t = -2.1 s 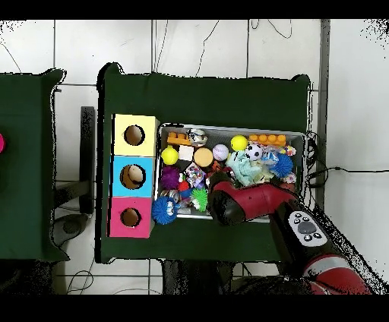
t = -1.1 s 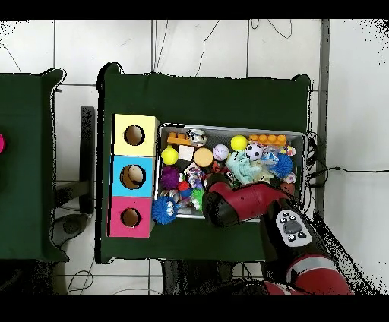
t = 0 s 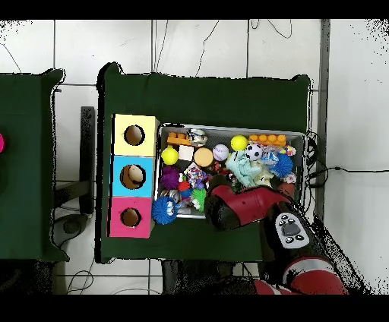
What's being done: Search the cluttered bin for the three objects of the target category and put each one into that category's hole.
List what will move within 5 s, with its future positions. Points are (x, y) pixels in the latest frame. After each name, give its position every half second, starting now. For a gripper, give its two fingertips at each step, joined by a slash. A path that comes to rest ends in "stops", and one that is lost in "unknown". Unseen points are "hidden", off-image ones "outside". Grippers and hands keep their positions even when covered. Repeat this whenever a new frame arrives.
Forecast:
crumpled orange and black wrapper: (218, 169) (222, 168) (225, 167) (220, 170) (203, 173) (181, 179) (171, 189) (164, 199) (156, 208) (151, 212) (144, 209)
gripper: (219, 167)/(220, 167) (226, 166)/(226, 166) (232, 164)/(232, 164) (228, 166)/(228, 166) (208, 172)/(208, 172) (181, 179)/(182, 179) (173, 188)/(173, 188) (166, 200)/(166, 200) (160, 209)/(160, 209) (155, 214)/(155, 214) (148, 208)/(149, 208)

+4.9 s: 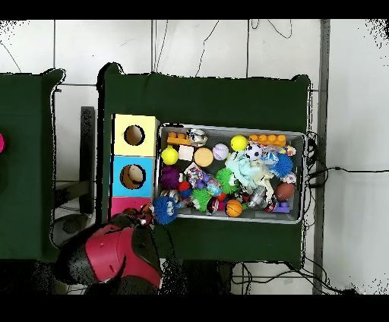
crumpled orange and black wrapper: (146, 211) (137, 202) (130, 198) (135, 201) (142, 213) (144, 220) (141, 222) (139, 221) (137, 221) (136, 219) (135, 218)
gripper: (149, 209)/(150, 209) (139, 200)/(139, 200) (129, 195)/(129, 195) (136, 198)/(136, 198) (146, 211)/(146, 211) (146, 220)/(147, 220) (144, 221)/(144, 221) (140, 221)/(140, 221) (139, 220)/(139, 220) (138, 218)/(138, 218) (136, 217)/(136, 217)

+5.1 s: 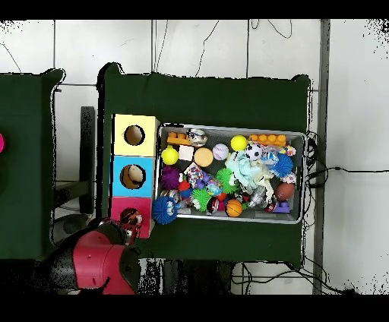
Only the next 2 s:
gripper: (136, 217)/(136, 217) (134, 217)/(135, 217) (130, 217)/(130, 217) (128, 217)/(128, 217) (122, 216)/(134, 220)

